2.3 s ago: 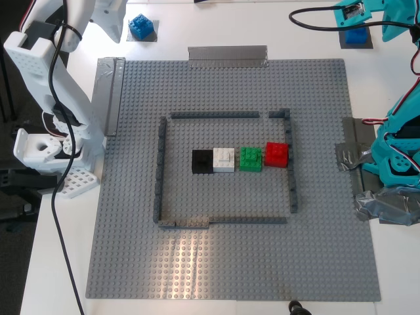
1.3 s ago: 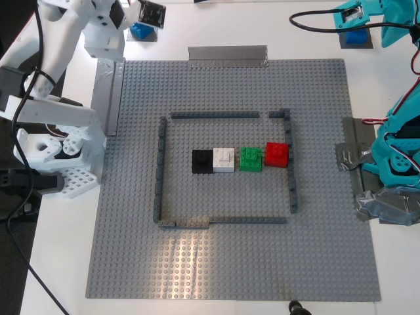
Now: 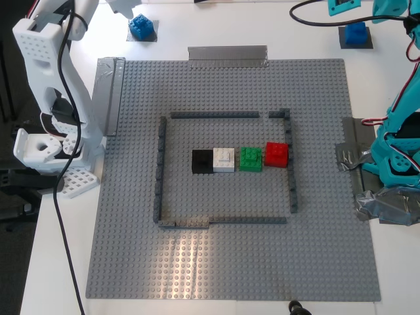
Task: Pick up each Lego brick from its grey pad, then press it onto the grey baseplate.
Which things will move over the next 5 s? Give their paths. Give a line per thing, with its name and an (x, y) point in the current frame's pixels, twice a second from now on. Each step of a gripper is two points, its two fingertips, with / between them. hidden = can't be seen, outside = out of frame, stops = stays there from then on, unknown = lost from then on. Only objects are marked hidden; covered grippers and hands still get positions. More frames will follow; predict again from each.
blue Lego brick: (141, 27) (141, 27) (141, 27) (141, 27) (139, 28) (139, 27) (139, 27) (138, 16) (154, 31) (151, 97) (156, 140)
blue Lego brick: (356, 33) (356, 33) (356, 33) (356, 33) (356, 33) (356, 35) (357, 37) (345, 41) (277, 116) (257, 176) (239, 185)
robot's left gripper: (372, 21)/(372, 21) (373, 25)/(372, 10) (365, 35)/(363, 20) (353, 31)/(351, 16) (353, 31)/(351, 16) (358, 37)/(356, 22) (359, 37)/(358, 31) (350, 39)/(348, 35) (285, 106)/(279, 104) (263, 177)/(257, 178) (244, 185)/(237, 185)
robot's right gripper: (132, 18)/(132, 17) (143, 19)/(141, 15) (147, 20)/(141, 8) (148, 23)/(143, 11) (142, 24)/(136, 12) (141, 25)/(138, 18) (141, 25)/(139, 20) (139, 16)/(139, 10) (151, 30)/(155, 24) (141, 90)/(148, 87) (144, 136)/(151, 136)

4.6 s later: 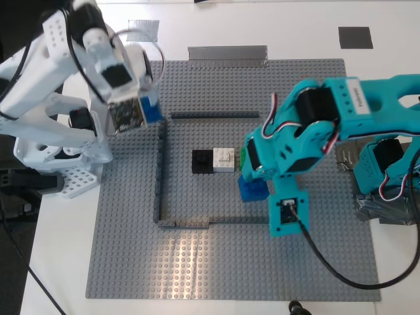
blue Lego brick: (151, 110) (157, 147) (178, 163) (180, 164) (179, 164) (181, 163) (186, 162) stops
blue Lego brick: (253, 188) (236, 184) (230, 182) (227, 184) (224, 182) (224, 181) (226, 183) (227, 183) (228, 181) (230, 179) (231, 179)
robot's left gripper: (259, 181)/(253, 182) (240, 180)/(233, 180) (233, 178)/(227, 177) (228, 180)/(222, 180) (225, 182)/(218, 182) (225, 179)/(219, 178) (227, 181)/(220, 180) (228, 182)/(222, 181) (229, 180)/(223, 180) (232, 178)/(226, 177) (234, 175)/(226, 174)
robot's right gripper: (141, 106)/(148, 104) (150, 142)/(158, 142) (171, 159)/(178, 160) (172, 161)/(180, 161) (172, 163)/(179, 163) (176, 162)/(183, 162) (181, 161)/(188, 161) (181, 162)/(194, 161) (174, 149)/(197, 145) (170, 108)/(181, 101) (161, 42)/(161, 42)

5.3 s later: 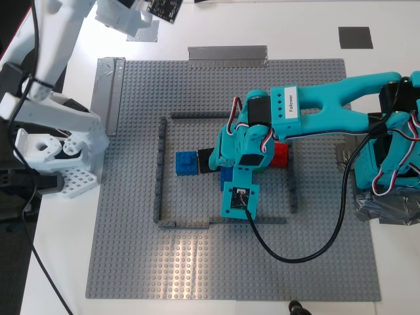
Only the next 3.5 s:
robot's left gripper: (233, 175)/(215, 173) (231, 166)/(211, 162) (310, 12)/(310, 12) (371, 26)/(371, 26) (370, 33)/(370, 33) stops
robot's right gripper: (151, 23)/(151, 22) (124, 12)/(125, 12) (127, 11)/(127, 11) (124, 22)/(124, 21) (125, 27)/(125, 26) (125, 24)/(125, 24) (122, 39)/(122, 39) (123, 34)/(123, 34)

